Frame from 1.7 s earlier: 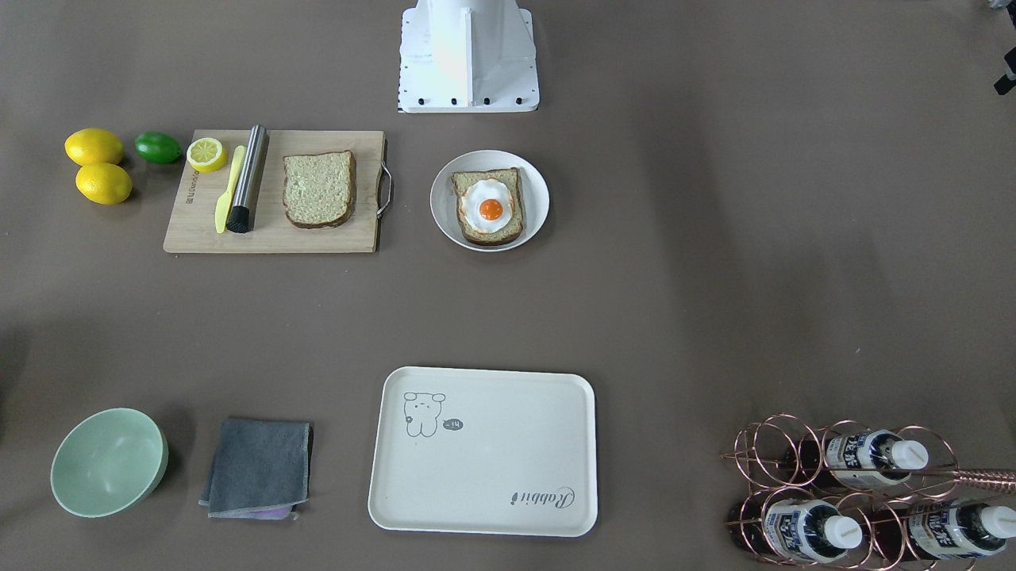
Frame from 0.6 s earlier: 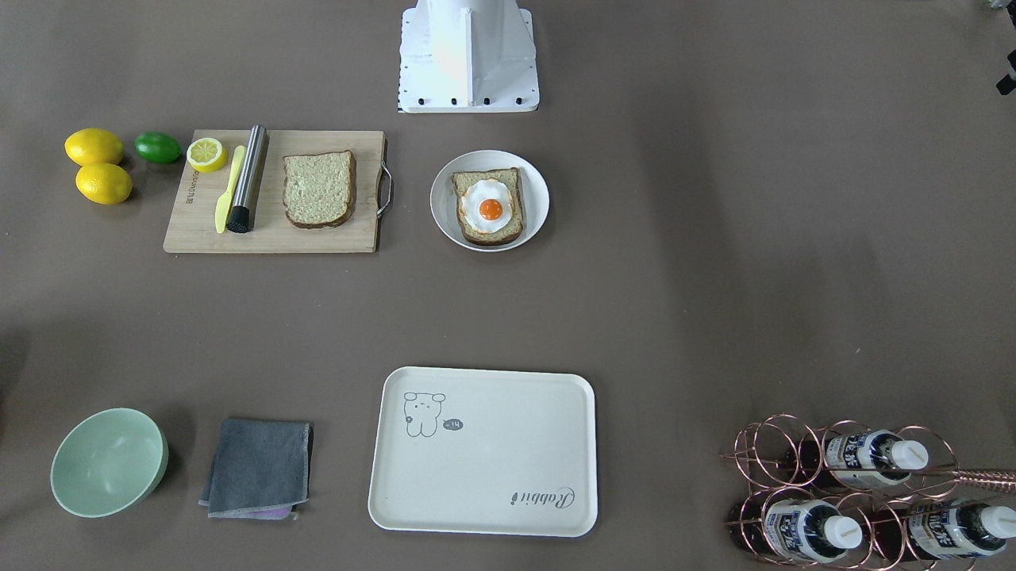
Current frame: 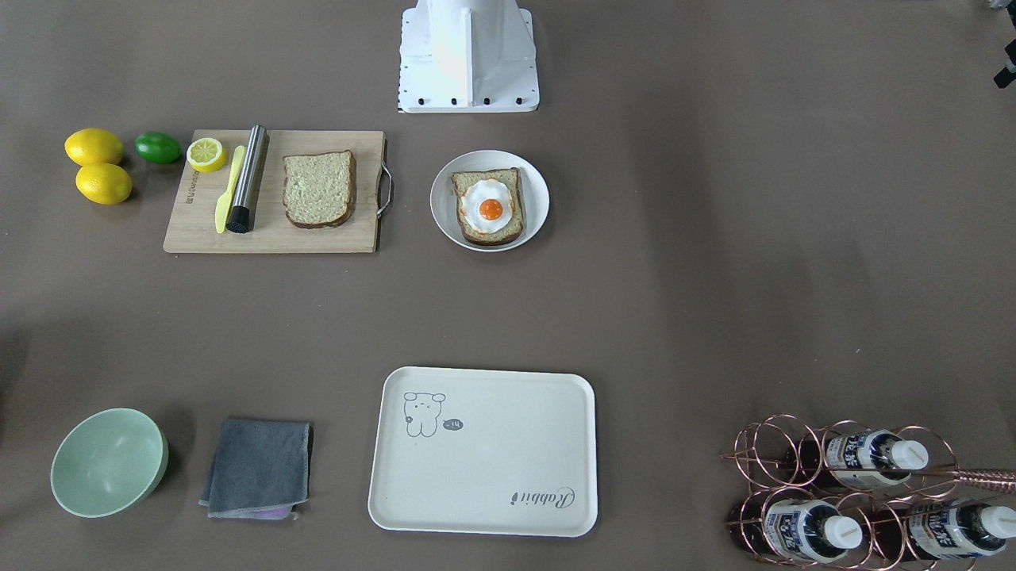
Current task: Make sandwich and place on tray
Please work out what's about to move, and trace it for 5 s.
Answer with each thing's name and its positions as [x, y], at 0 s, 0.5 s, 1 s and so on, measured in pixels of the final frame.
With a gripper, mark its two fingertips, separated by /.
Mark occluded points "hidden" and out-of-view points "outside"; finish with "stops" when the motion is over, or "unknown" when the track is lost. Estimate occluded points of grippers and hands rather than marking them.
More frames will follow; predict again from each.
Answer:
robot's left gripper: outside/[1001, 83] outside/[1001, 83] outside/[998, 83] outside/[994, 82] outside/[994, 81] outside/[985, 75] outside/[984, 77] outside/[989, 90] outside/[995, 101] stops
robot's right gripper: outside outside outside outside outside outside [23, 165]/outside [137, 186]/[86, 199] [251, 174]/[201, 184] [316, 167]/[275, 175] [321, 175]/[285, 181]

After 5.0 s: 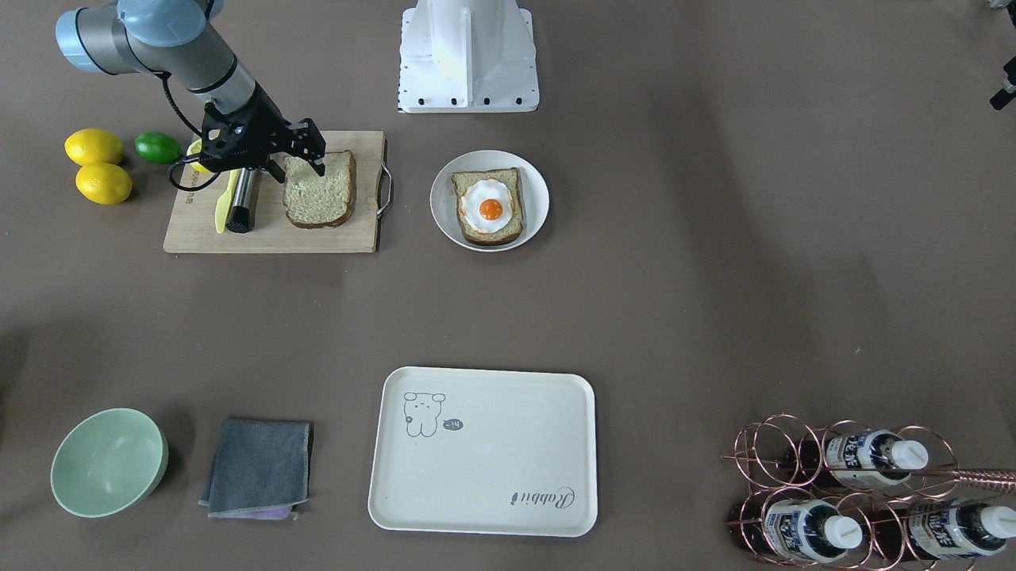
plain bread slice: [319, 189] [319, 189] [319, 189] [333, 189] [362, 185] [415, 173] [472, 160] [482, 170] [489, 181] stops
robot's right gripper: [321, 175]/[285, 181] [313, 185]/[277, 190] [309, 189]/[286, 193] [303, 186]/[300, 187] [341, 178]/[338, 179] [394, 165]/[392, 166] [450, 153]/[449, 153] [465, 166]/[463, 167] [467, 177]/[465, 177] [467, 184]/[465, 184] [469, 185]/[465, 187]

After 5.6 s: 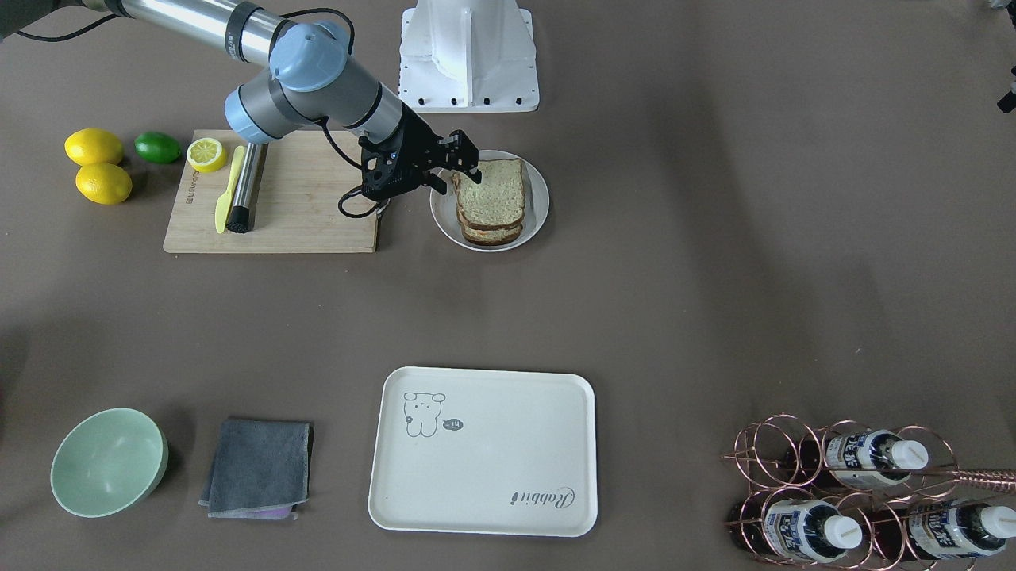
robot's left gripper: outside/[1005, 109] outside/[984, 122] [986, 146]/[937, 132] [908, 164]/[862, 149] [796, 196]/[751, 182] [710, 195]/[665, 185] [643, 185]/[595, 178] [584, 181]/[542, 174] [568, 185]/[537, 180] [561, 190]/[535, 186] [555, 193]/[538, 190]
robot's right gripper: [474, 184]/[431, 197] [416, 230]/[369, 236] [304, 244]/[253, 257] [154, 225]/[99, 241] [64, 216]/[5, 228] outside outside outside stops

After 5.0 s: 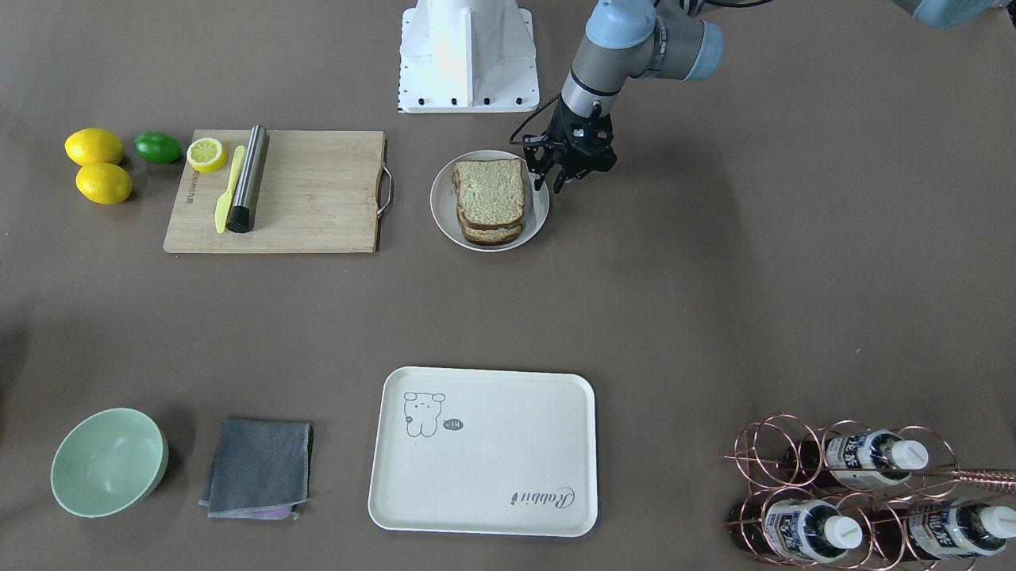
plain bread slice: [491, 192] [488, 196] [486, 200] [481, 203] [468, 215] [467, 272] [474, 350] [476, 383] [478, 412] [479, 437] [479, 443]
round white plate: [489, 200] [488, 204] [487, 208] [482, 210] [469, 223] [469, 280] [479, 358] [482, 391] [484, 420] [486, 445] [486, 450]
toasted bread slice: [489, 206] [487, 210] [486, 214] [481, 217] [469, 232] [469, 290] [477, 368] [479, 401] [481, 430] [483, 455] [483, 460]
robot's left gripper: [555, 193]/[538, 191] [550, 198]/[533, 195] [547, 204]/[545, 204] [542, 209]/[540, 209] [529, 217]/[527, 217] [537, 270]/[536, 270] [551, 352]/[549, 352] [563, 399]/[561, 399] [556, 425]/[555, 426] [557, 438]/[556, 439] [574, 431]/[536, 434]

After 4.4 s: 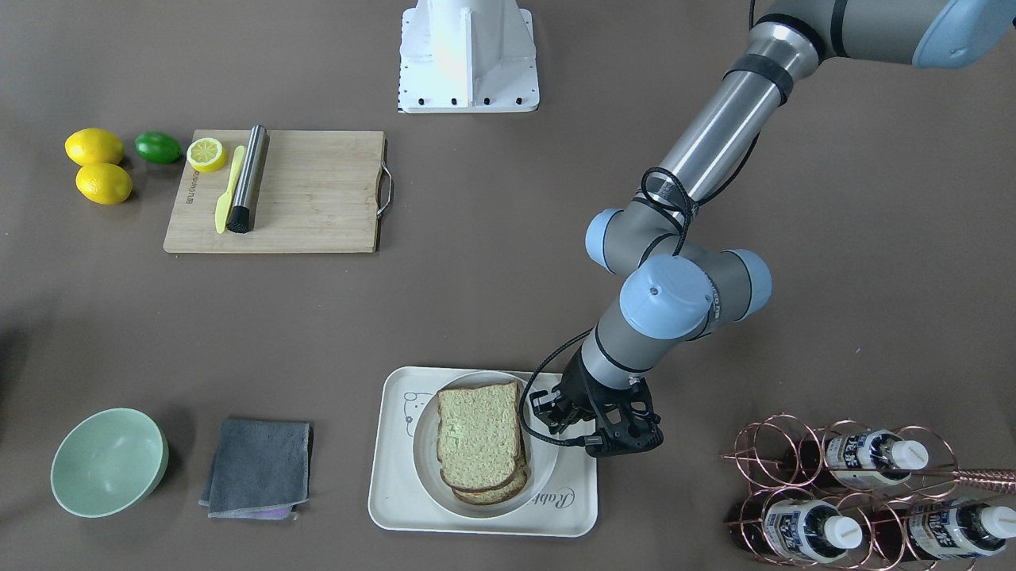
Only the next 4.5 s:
robot's left gripper: [558, 437]/[556, 437] [566, 436]/[540, 438] [622, 351]/[568, 354] [756, 225]/[696, 221] [987, 162]/[914, 152] outside outside outside outside outside/[1010, 114]

